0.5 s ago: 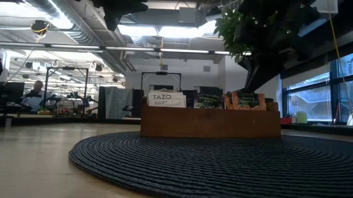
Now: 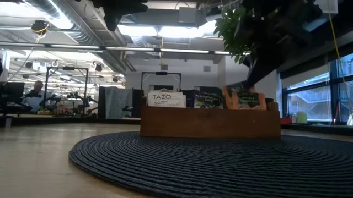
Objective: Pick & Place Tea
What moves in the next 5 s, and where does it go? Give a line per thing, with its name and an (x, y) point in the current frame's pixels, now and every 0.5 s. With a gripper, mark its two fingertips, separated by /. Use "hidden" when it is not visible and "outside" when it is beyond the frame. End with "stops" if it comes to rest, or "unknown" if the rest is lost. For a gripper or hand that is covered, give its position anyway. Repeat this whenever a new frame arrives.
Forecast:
orange peach tea packet: (240, 100) (240, 101) (240, 102) (240, 102) (240, 104) (239, 108) stops
robot's left gripper: (148, 9)/(148, 2) (148, 10)/(148, 3) (147, 12)/(147, 5) (148, 15)/(148, 9) (148, 15)/(148, 9) (148, 15)/(148, 9) (148, 15)/(148, 9) (144, 14)/(145, 6) (117, 35)/(117, 28) (104, 56)/(105, 50) (99, 57)/(99, 52)
robot's right gripper: (247, 89)/(246, 89) (245, 88)/(245, 88) (248, 91)/(248, 91) (248, 91)/(248, 91) (247, 90)/(246, 90) (249, 100)/(248, 100) (244, 85)/(242, 87) (264, 46)/(262, 52) (277, 37)/(273, 45) (281, 27)/(277, 34) (282, 33)/(280, 39)

